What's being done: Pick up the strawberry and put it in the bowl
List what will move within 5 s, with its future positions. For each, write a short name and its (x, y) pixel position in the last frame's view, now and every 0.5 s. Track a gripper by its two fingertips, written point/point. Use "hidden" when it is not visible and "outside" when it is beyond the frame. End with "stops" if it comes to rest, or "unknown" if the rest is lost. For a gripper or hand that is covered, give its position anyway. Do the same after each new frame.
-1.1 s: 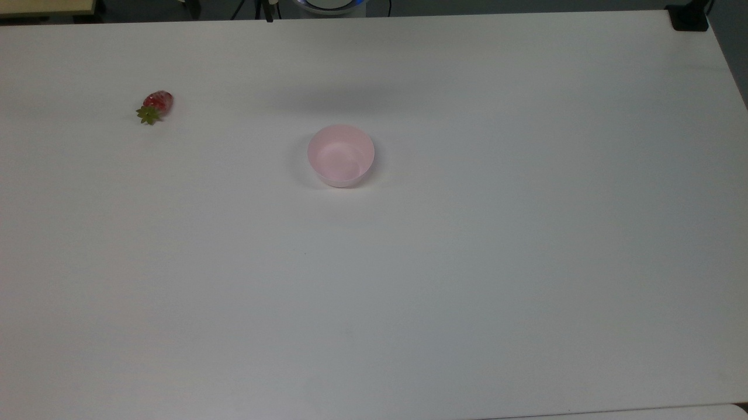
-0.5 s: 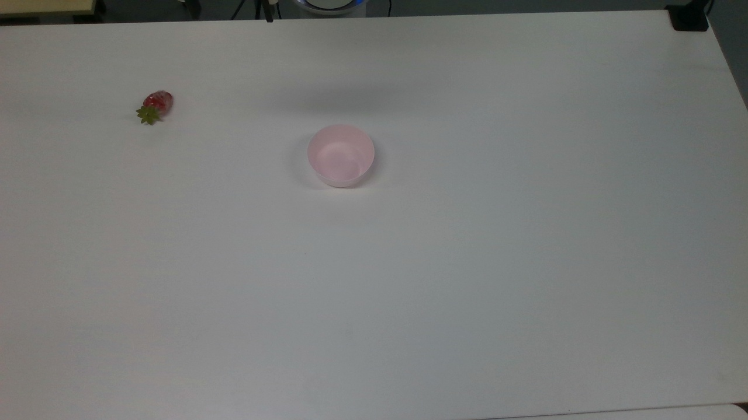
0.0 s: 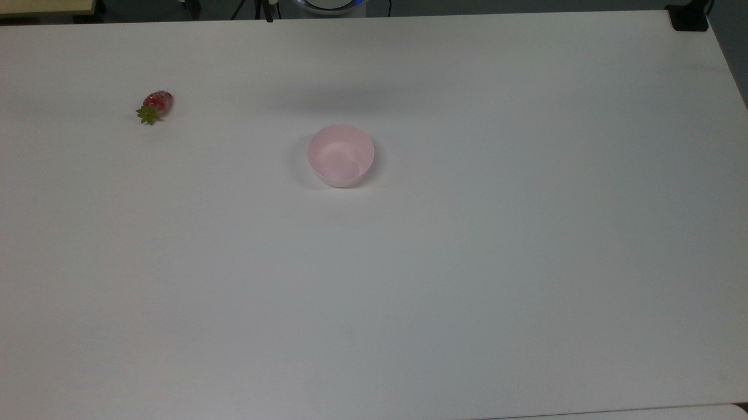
red strawberry with green leaves: (155, 107) (155, 107) (155, 107) (155, 107) (155, 107) (155, 107) (155, 108) (170, 103) (272, 113) (325, 138) (335, 161)
black two-finger gripper: (195, 18)/(270, 21) (179, 12)/(255, 14) (136, 14)/(209, 16) (111, 39)/(173, 44) (121, 73)/(170, 83) (132, 92)/(174, 103) (143, 102)/(171, 111) (160, 96)/(185, 105) (262, 108)/(288, 115) (312, 130)/(342, 140) (316, 149)/(356, 161)

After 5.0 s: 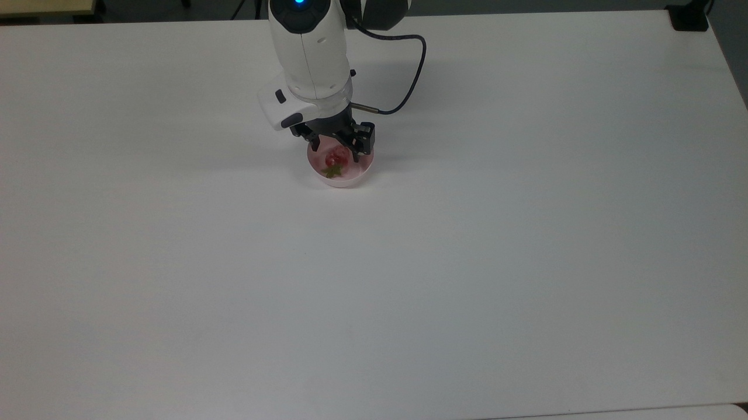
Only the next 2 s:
black two-finger gripper: (316, 149)/(356, 161) (294, 108)/(348, 127) (243, 26)/(307, 48) (212, 21)/(283, 33) (200, 24)/(273, 30)

